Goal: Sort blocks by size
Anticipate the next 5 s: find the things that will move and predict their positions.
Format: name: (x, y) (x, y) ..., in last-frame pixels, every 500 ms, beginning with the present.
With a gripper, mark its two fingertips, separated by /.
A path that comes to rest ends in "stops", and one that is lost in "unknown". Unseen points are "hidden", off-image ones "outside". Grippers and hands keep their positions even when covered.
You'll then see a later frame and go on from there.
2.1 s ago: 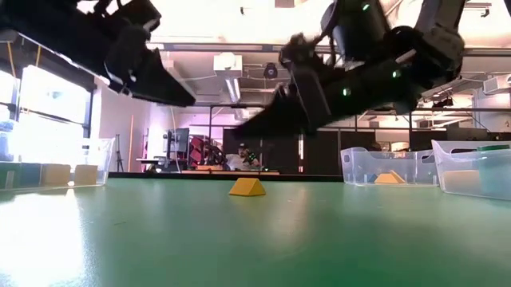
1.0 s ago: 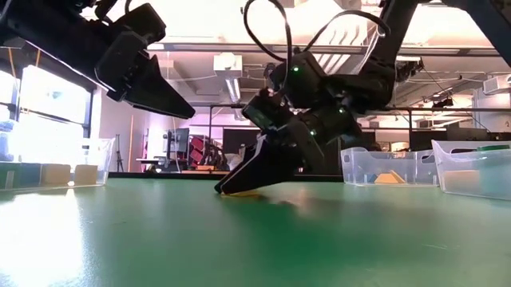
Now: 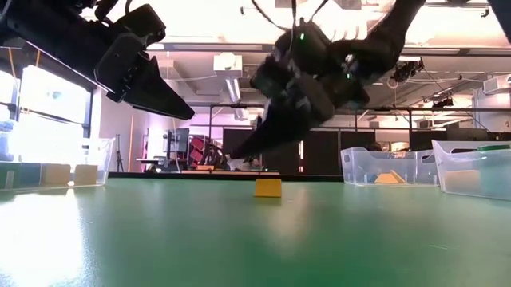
yellow triangular block: (268, 187) (268, 187) (268, 188) (267, 188) (270, 186) (281, 186) (289, 185) (290, 185) (299, 185) stops
robot's right gripper: (236, 158)/(234, 161) (265, 172)/(251, 172) (285, 206)/(262, 202) (273, 211)/(262, 209) (284, 180)/(282, 178) (306, 169)/(301, 166) (299, 190)/(288, 182) (276, 171)/(273, 169) (304, 188)/(291, 182) (316, 191)/(304, 181) (313, 184)/(312, 183)

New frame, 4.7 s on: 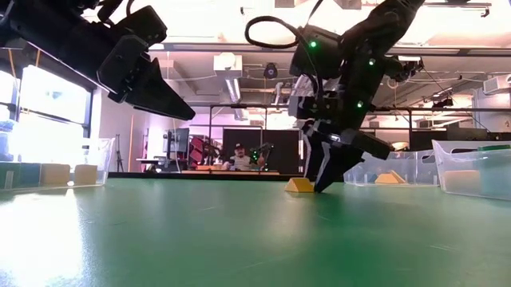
yellow triangular block: (299, 185) (298, 185) (297, 185) (290, 184) (293, 184) (299, 184) (297, 183) (333, 165) (369, 148) (375, 172) (374, 179)
robot's right gripper: (317, 190)/(308, 183) (311, 178)/(311, 178) (309, 189)/(317, 188) (281, 182)/(297, 183) (280, 181)/(300, 185) (290, 186)/(307, 187) (293, 183)/(302, 182) (329, 133)/(336, 132) (370, 143)/(378, 141) (365, 157)/(376, 156) (362, 130)/(374, 126)

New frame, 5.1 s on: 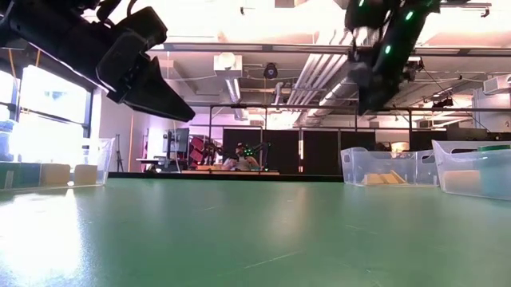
red cylinder block: hidden hidden hidden hidden hidden hidden hidden hidden (125, 41) (148, 26) (190, 11)
robot's left gripper: (190, 118)/(193, 116) (191, 116)/(195, 114) (194, 117)/(199, 114) (174, 47)/(160, 35) outside outside outside outside (110, 39)/(107, 33) (162, 24)/(157, 10) (184, 8)/outside
robot's right gripper: (360, 117)/(372, 114) (328, 82)/(340, 84) (242, 131)/(253, 127) (223, 147)/(231, 147) (214, 139)/(217, 138) (212, 135)/(211, 135) (213, 137)/(214, 139) (215, 139)/(216, 141) (212, 113)/(215, 112) (216, 34)/(225, 34) (203, 1)/(211, 11)

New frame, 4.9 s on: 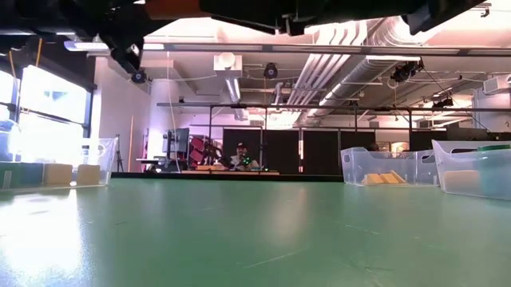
red cylinder block: (179, 6) (234, 27) (289, 49) (449, 88) hidden hidden hidden hidden hidden hidden hidden
robot's left gripper: (178, 10)/outside (189, 13)/outside (190, 51)/(185, 27) (189, 59)/(184, 36) (188, 63)/(183, 41) (188, 63)/(183, 41) (188, 63)/(183, 41) (189, 68)/(181, 54) outside outside outside
robot's right gripper: (204, 2)/(212, 11) (205, 2)/(209, 8) (291, 45)/(293, 46) (495, 88)/(502, 90) outside outside (469, 90)/(476, 90) (367, 7)/(360, 27) (332, 49)/(325, 65) stops

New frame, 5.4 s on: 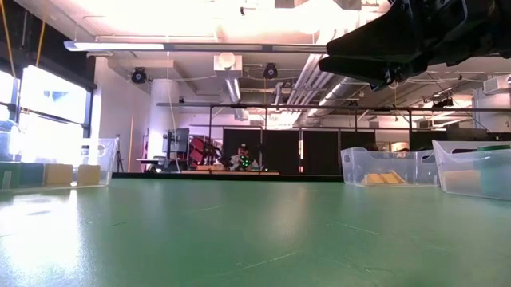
green cube block: hidden hidden hidden (42, 139) (135, 83) (220, 46) (242, 54) (238, 65) (316, 114) (373, 134) (415, 177)
robot's left gripper: outside outside outside outside (153, 78)/(149, 76) (225, 69)/(218, 58) (246, 68)/(242, 53) (241, 79)/(237, 62) (191, 135)/(189, 133) (193, 144)/(198, 142) (215, 131)/(217, 122)
robot's right gripper: (328, 50)/(321, 65) (328, 50)/(321, 65) (328, 50)/(321, 65) (328, 49)/(321, 65) outside/(340, 6) (327, 19)/(310, 9) (249, 67)/(238, 38) (246, 62)/(244, 58) (309, 104)/(309, 104) (371, 127)/(371, 127) (382, 133)/(387, 127)

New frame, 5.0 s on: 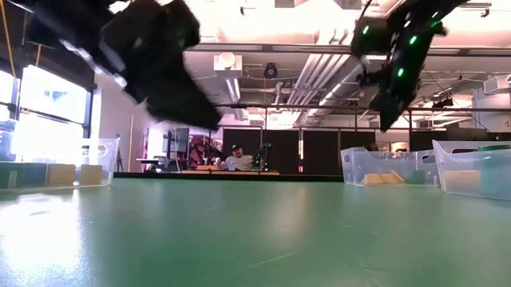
robot's left gripper: (215, 131)/(217, 122) (208, 19)/(206, 8) (138, 15)/(136, 11) (121, 49)/(120, 48) (123, 48)/(122, 47) (121, 50)/(121, 50) (122, 63)/(121, 63) (114, 54)/(114, 54) (102, 47)/(102, 47) (116, 53)/(116, 53) (134, 64)/(133, 64)
robot's right gripper: (382, 133)/(387, 127) (398, 37)/(394, 44) (434, 1)/(426, 8) (422, 28)/(421, 29) (416, 51)/(416, 52) (408, 63)/(407, 63) (406, 71)/(406, 71) (411, 63)/(411, 63) (413, 62)/(413, 62) (413, 62)/(413, 62) (409, 65)/(409, 65)

